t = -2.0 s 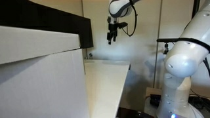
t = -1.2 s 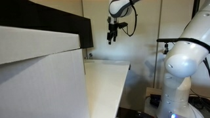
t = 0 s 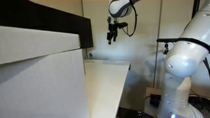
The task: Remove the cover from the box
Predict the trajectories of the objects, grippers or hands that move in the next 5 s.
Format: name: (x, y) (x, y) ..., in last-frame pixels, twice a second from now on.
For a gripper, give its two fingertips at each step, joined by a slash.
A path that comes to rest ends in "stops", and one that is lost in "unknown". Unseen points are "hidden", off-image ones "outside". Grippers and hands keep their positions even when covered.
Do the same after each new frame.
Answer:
gripper: (114, 42)/(110, 44) (114, 41)/(110, 44) (114, 42)/(109, 44) (108, 45)/(104, 47) (105, 46)/(101, 46) (115, 40)/(113, 31) (123, 39)/(126, 22) (119, 42)/(122, 21) (104, 32)/(97, 6) (86, 53)/(69, 35) (85, 53)/(67, 35)

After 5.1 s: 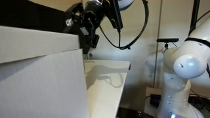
white cardboard box lid: (34, 43) (34, 43) (34, 43) (34, 43) (34, 42) (32, 39) (28, 23) (27, 21) (32, 43) stops
gripper: (85, 53)/(67, 35) (81, 54)/(63, 35) (79, 52)/(61, 32) (77, 52)/(57, 28) (75, 51)/(60, 34) (70, 43)/(55, 26) (61, 35)/(45, 14) (54, 11)/outside (60, 1)/outside (69, 11)/outside (71, 28)/outside

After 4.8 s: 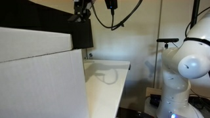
white cardboard box lid: (32, 43) (32, 43) (32, 43) (32, 43) (33, 42) (31, 41) (30, 38) (28, 25) (16, 8) (15, 18) (24, 35)
gripper: (71, 21)/outside (71, 38)/(51, 8) (66, 46)/(43, 18) (67, 49)/(44, 23) (68, 52)/(43, 25) (65, 52)/(44, 30) (61, 47)/(42, 26) (58, 40)/(38, 15) (44, 12)/outside outside outside

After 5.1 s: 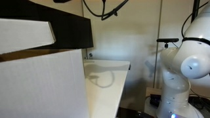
white cardboard box lid: (24, 35) (24, 35) (24, 35) (19, 39) hidden hidden hidden hidden hidden hidden hidden
gripper: outside (56, 25)/outside (60, 40)/(29, 6) (39, 52)/outside outside outside outside (23, 11)/outside (12, 40)/outside outside outside

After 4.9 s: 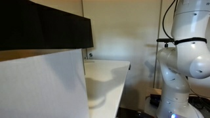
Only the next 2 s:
gripper: outside outside outside (124, 2)/outside (122, 15)/(123, 11)

